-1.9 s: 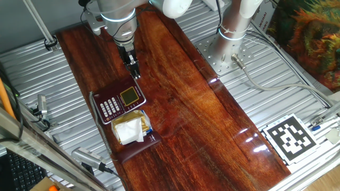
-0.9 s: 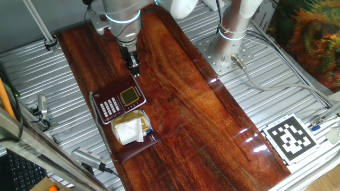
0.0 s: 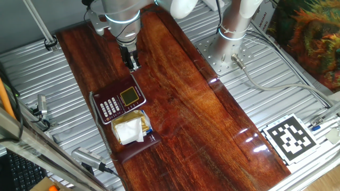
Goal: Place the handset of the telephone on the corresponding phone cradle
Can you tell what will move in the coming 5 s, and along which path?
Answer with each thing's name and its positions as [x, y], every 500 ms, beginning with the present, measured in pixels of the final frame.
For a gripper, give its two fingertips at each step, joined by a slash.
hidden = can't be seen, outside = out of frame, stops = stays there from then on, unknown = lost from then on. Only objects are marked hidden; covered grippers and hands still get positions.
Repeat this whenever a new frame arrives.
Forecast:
gripper: [131, 71]/[131, 70] [131, 75]/[131, 75] [135, 93]/[135, 93] [133, 107]/[133, 107] [128, 117]/[128, 117] [128, 118]/[128, 118] [125, 128]/[125, 128] stops

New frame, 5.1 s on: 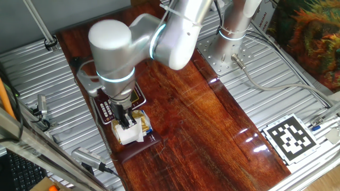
gripper: [125, 127]/[125, 127] [125, 127]/[125, 127] [125, 127]/[125, 127] [127, 131]/[127, 131] [135, 137]/[135, 137] [135, 147]/[135, 147] [135, 148]/[135, 148] [136, 147]/[136, 147] [136, 147]/[135, 146] [139, 150]/[133, 144] [143, 154]/[129, 140]

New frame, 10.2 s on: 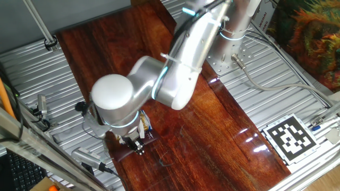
maroon telephone handset: [135, 145] [137, 142] [140, 139] [141, 134] [139, 127] [139, 125] [132, 123] [128, 112] [127, 103] stops
gripper: [138, 150]/[131, 142] [138, 147]/[131, 138] [142, 142]/[135, 133] [142, 141]/[135, 132] [141, 130]/[133, 122] [141, 129]/[133, 121] [140, 129]/[132, 121] [129, 113]/[122, 105] [128, 109]/[121, 101] stops

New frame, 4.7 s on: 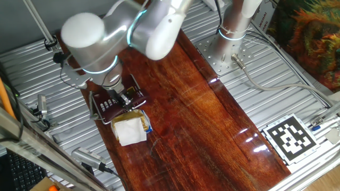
maroon telephone handset: [124, 105] [127, 104] [127, 105] [125, 106] [124, 102] [118, 91] [113, 88] [109, 88] [105, 88] stops
gripper: [128, 108]/[120, 101] [129, 107]/[122, 100] [129, 107]/[123, 99] [128, 108]/[123, 99] [128, 105]/[123, 96] [122, 94]/[116, 87] [115, 90]/[109, 84] [106, 93]/[100, 86] stops

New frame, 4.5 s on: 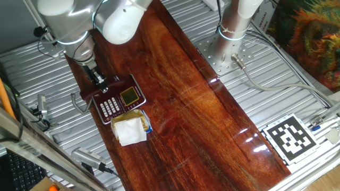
maroon telephone handset: [101, 88] [104, 88] [106, 88] [108, 89] stops
gripper: [104, 91]/[98, 84] [105, 92]/[99, 85] [107, 92]/[102, 85] [110, 92]/[105, 85] [110, 93]/[105, 86] [110, 92]/[105, 85] [110, 92]/[105, 85] [110, 92]/[105, 86] [111, 93]/[104, 85] [112, 94]/[102, 83] [110, 93]/[102, 81]

